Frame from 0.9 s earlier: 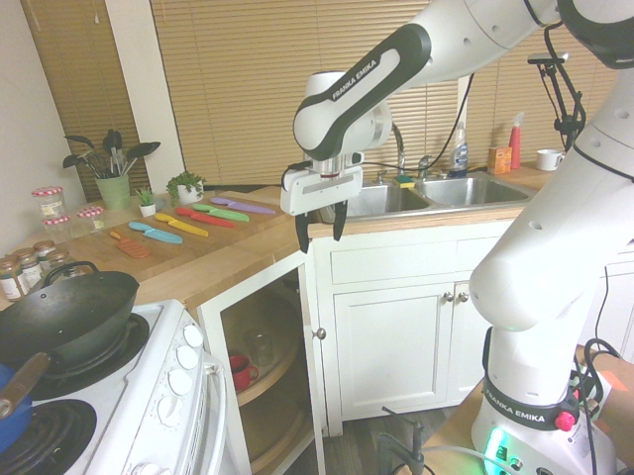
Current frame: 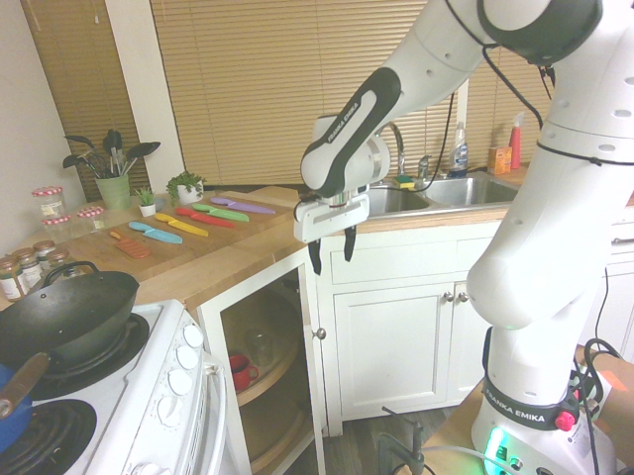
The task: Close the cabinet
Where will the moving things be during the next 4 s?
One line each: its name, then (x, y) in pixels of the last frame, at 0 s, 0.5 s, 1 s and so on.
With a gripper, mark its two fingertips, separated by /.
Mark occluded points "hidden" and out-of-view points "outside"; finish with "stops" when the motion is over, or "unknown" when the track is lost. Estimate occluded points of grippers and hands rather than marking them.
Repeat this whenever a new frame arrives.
white cabinet door: (312, 374) (312, 374) (312, 374) (312, 374) (312, 374) (310, 375) (305, 377) (299, 379) (296, 380)
robot gripper: (318, 274)/(348, 261) (321, 297)/(350, 284) (316, 310)/(343, 297) (317, 310)/(340, 298) (320, 309)/(337, 300) (318, 308)/(328, 303) (307, 310)/(314, 306) (295, 312)/(301, 309) (288, 313)/(292, 311)

